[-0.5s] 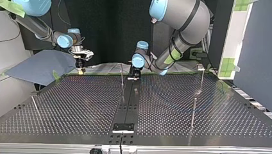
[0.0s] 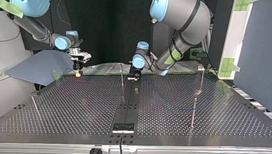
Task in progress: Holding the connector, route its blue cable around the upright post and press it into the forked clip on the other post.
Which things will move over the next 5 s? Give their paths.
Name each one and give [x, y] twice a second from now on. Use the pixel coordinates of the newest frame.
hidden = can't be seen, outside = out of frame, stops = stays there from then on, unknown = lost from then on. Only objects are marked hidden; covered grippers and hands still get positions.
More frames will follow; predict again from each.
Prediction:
thin blue cable with connector: [161, 93] [160, 93] [160, 92] [160, 92] [160, 90] [160, 89] [160, 88] stops
robot's left gripper: [136, 80] [136, 80] [136, 80] [135, 79] [134, 75] [130, 71] [129, 67] [125, 63] [123, 62] [122, 60] [123, 60]

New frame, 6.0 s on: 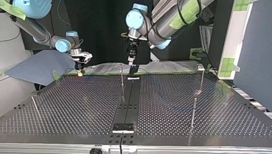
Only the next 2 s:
robot's left gripper: [130, 62] [133, 60] [137, 56] [142, 50] [150, 44]

